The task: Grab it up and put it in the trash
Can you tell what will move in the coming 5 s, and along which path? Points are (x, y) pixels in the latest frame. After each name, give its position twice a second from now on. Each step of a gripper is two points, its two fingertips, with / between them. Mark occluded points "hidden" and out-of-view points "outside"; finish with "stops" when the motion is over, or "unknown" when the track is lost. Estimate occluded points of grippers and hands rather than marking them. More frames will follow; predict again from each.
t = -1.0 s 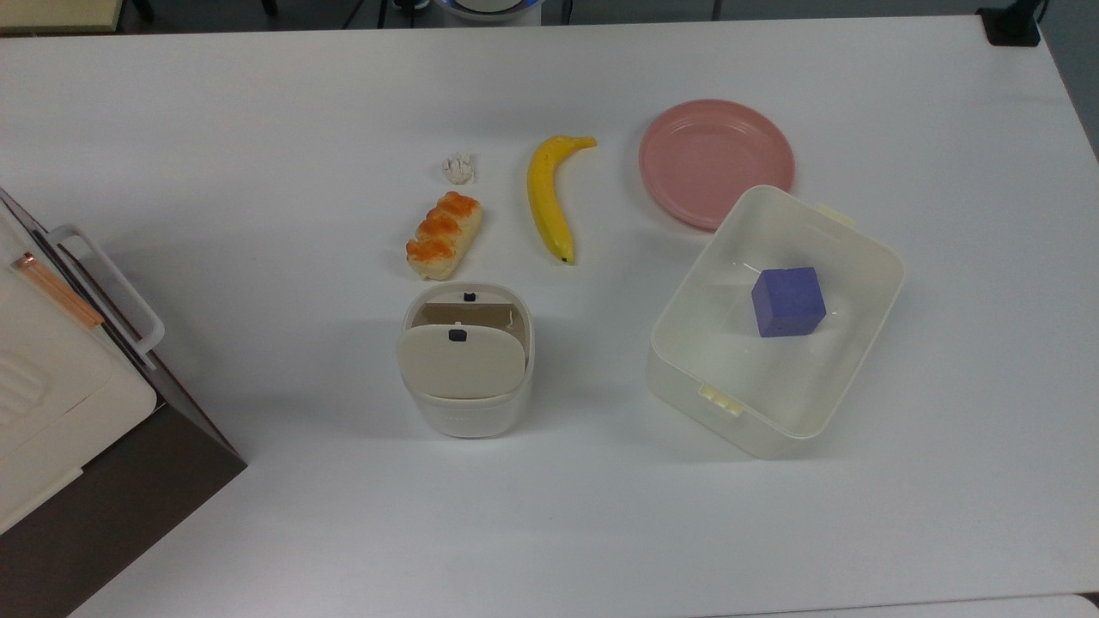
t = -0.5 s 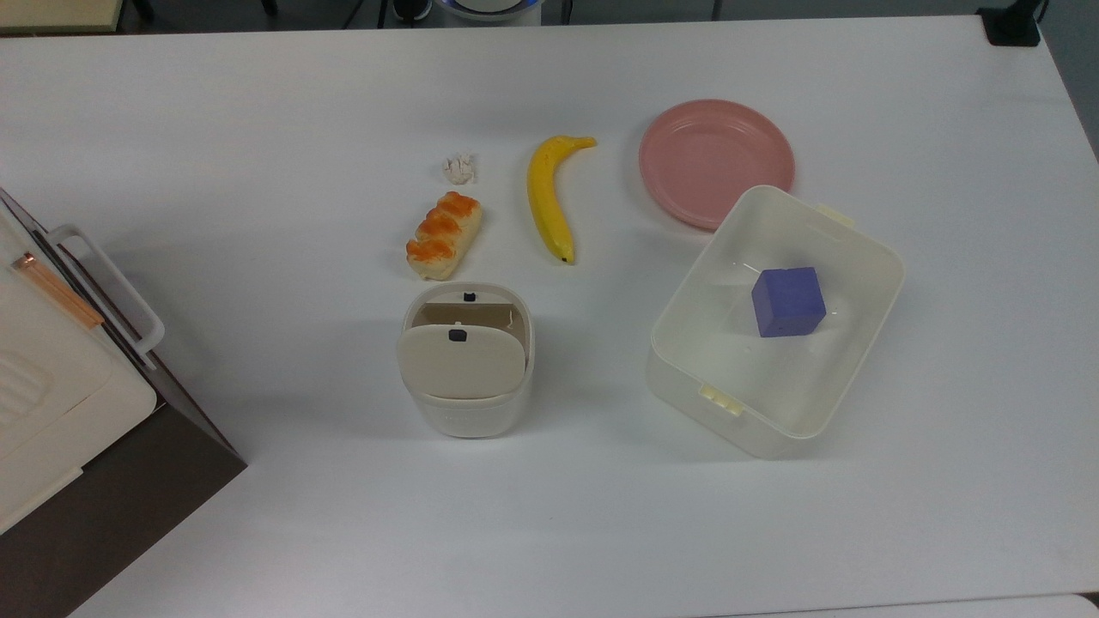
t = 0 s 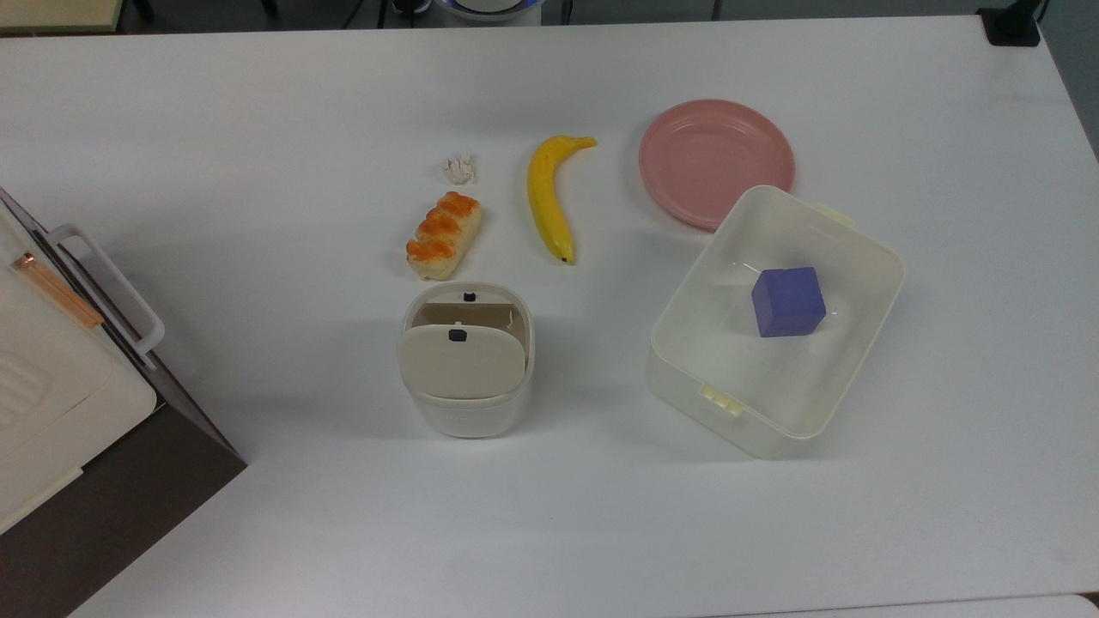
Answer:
gripper: outside outside outside outside (372, 37)/(459, 43) (394, 77)/(473, 80) (419, 110)/(491, 108) (436, 148)/(502, 148) (424, 150)/(487, 151) (436, 153)/(467, 154) (445, 155)/(446, 155)

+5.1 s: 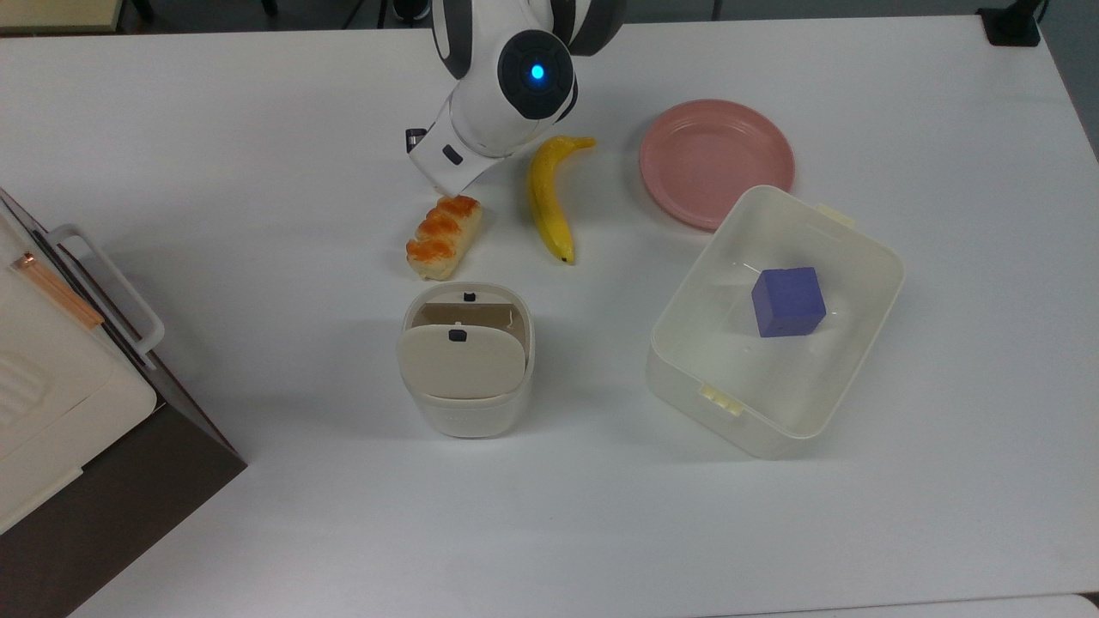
crumpled white paper ball: hidden (439, 168) (437, 175) (427, 244) (421, 308) (431, 318) hidden hidden hidden hidden hidden
gripper: (444, 157)/(445, 157) (434, 142)/(435, 142) (438, 143)/(439, 143) (427, 237)/(428, 237) (425, 283)/(427, 284) (447, 311)/(448, 311) (471, 311)/(481, 316) (417, 286)/(494, 324) (345, 171)/(424, 218) outside outside

